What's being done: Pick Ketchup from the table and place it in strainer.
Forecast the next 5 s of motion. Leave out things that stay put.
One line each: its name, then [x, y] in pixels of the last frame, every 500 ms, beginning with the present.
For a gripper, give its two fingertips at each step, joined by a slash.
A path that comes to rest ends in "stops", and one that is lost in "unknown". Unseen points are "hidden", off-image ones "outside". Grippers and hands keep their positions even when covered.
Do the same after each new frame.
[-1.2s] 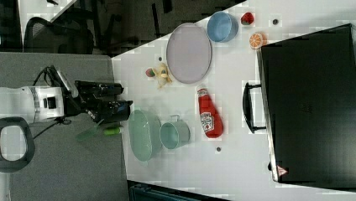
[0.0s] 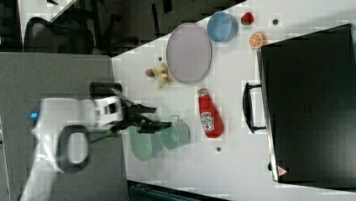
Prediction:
red ketchup bottle: [210, 113] [210, 113] [210, 113] [209, 112] [208, 111] [199, 109] [160, 106] [129, 110] [118, 132] [130, 135] [139, 137]
black robot gripper: [156, 110]/[171, 124] [175, 113]/[186, 119] [194, 114]/[202, 114] [200, 114]/[208, 114] [203, 114]/[211, 113] [197, 114]/[206, 113] [159, 113]/[168, 112] [129, 118]/[138, 116] [118, 139]/[126, 138] [129, 142]/[136, 141] [133, 142]/[141, 141]

